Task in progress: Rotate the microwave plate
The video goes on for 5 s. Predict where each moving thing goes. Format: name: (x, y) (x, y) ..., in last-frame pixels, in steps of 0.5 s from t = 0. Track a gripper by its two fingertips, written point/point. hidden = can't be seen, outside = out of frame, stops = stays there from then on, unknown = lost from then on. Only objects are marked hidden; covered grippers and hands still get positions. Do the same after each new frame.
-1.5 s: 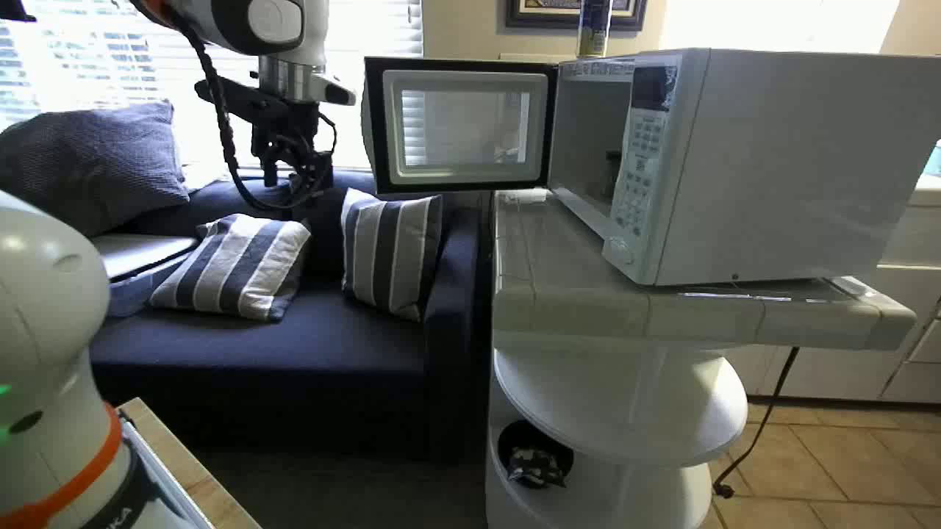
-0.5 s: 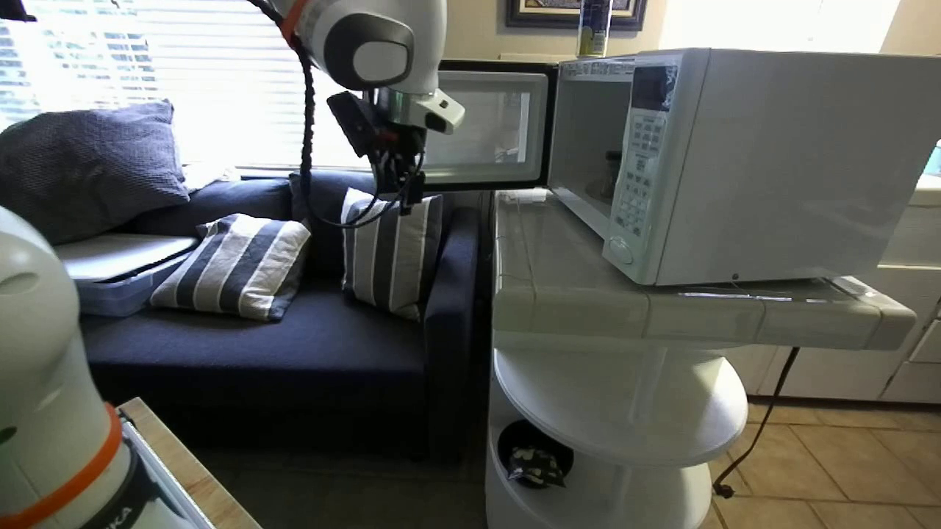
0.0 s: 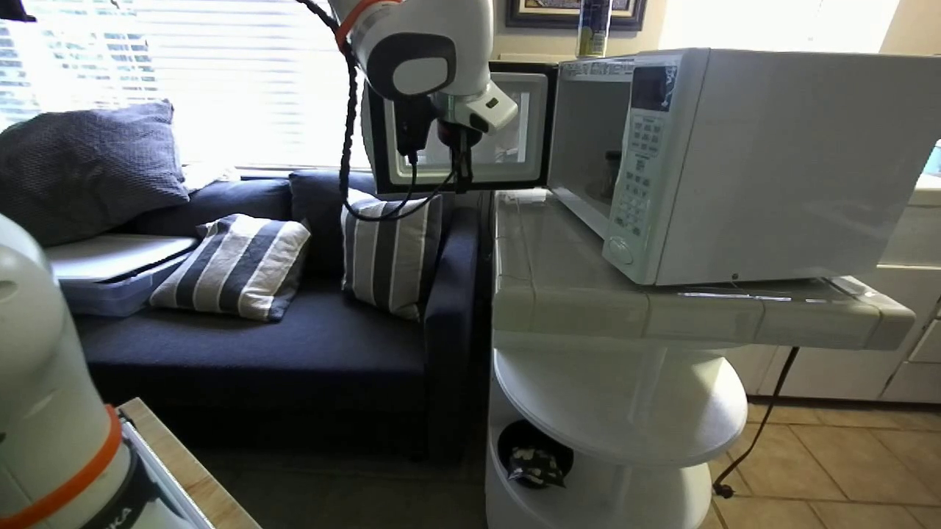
gripper: (460, 193)/(458, 183) (514, 165)/(514, 165) (530, 170)/(530, 169) (585, 212)/(585, 211) (576, 182)/(576, 182) (596, 152)/(596, 152) (614, 176)/(613, 176) (630, 188)/(630, 188) (635, 179)/(635, 179) (636, 192)/(636, 192) (632, 199)/(632, 199)

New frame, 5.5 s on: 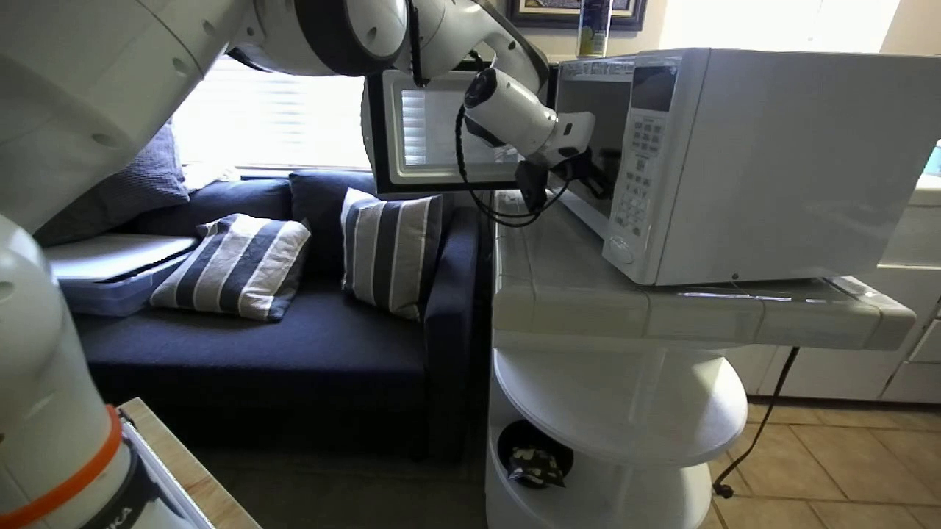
gripper: (618, 196)/(618, 196) (606, 192)/(606, 192) (595, 181)/(595, 181) (594, 174)/(594, 174) (588, 175)/(588, 175) (614, 179)/(613, 179) (636, 193)/(636, 193) (644, 198)/(643, 197) (640, 197)/(640, 197) (620, 193)/(620, 192) (611, 191)/(611, 191)

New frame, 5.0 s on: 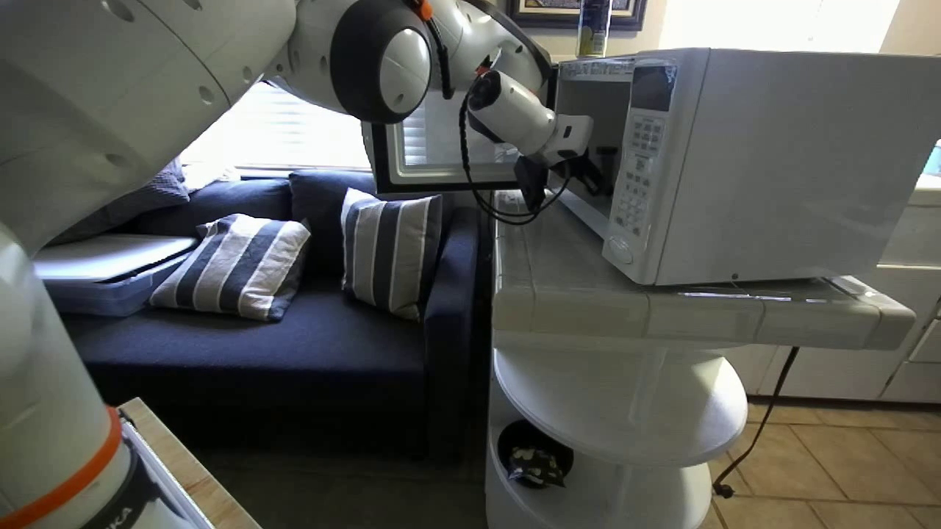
gripper: (611, 191)/(611, 191) (608, 190)/(608, 189) (602, 187)/(602, 186) (598, 182)/(598, 182) (599, 182)/(599, 182) (605, 179)/(605, 179) (605, 172)/(605, 171) (615, 179)/(615, 179) (643, 174)/(643, 174) (639, 189)/(638, 189) (636, 193)/(636, 193)

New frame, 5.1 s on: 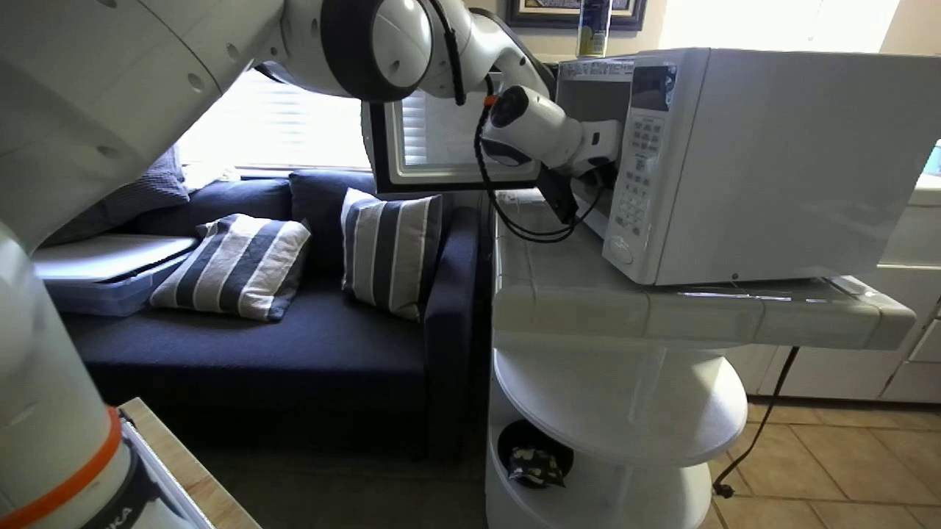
gripper: (636, 193)/(635, 193) (626, 193)/(625, 192) (616, 192)/(615, 192) (604, 190)/(604, 189) (597, 188)/(597, 187) (591, 185)/(591, 185) (589, 182)/(589, 182) (597, 175)/(596, 175) (609, 181)/(609, 181) (629, 183)/(629, 183) (631, 198)/(631, 198)

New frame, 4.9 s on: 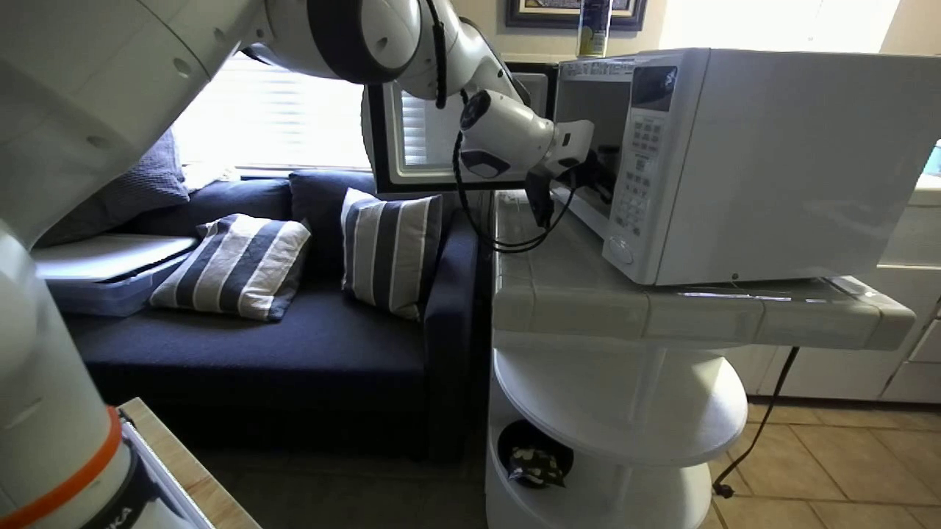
gripper: (632, 196)/(632, 196) (631, 195)/(631, 195) (628, 196)/(627, 195) (623, 195)/(623, 195) (612, 194)/(612, 194) (601, 192)/(601, 191) (596, 189)/(596, 189) (589, 187)/(589, 187) (583, 187)/(583, 187) (581, 186)/(581, 186) (577, 181)/(577, 181)

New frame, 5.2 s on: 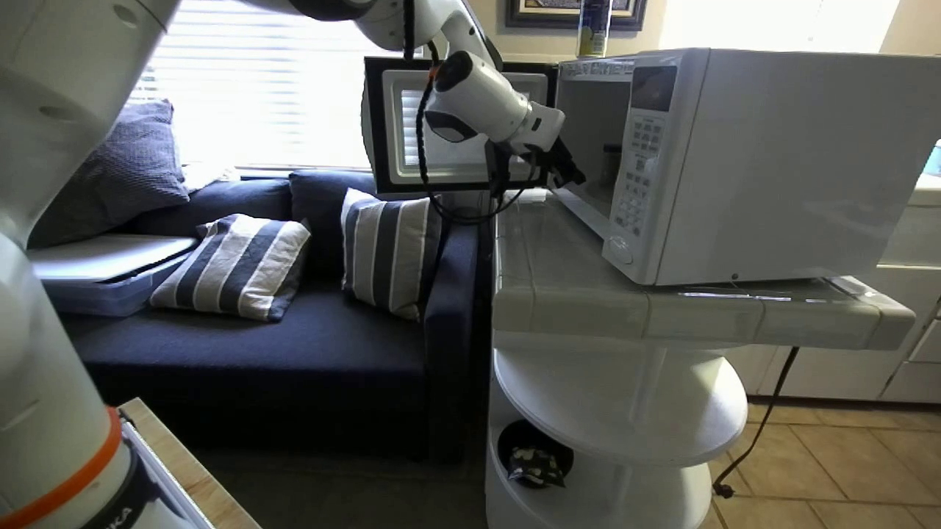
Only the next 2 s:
gripper: (581, 179)/(581, 179) (585, 141)/(579, 132) (572, 140)/(552, 123) (547, 108)/(524, 94) (559, 62)/(529, 54)

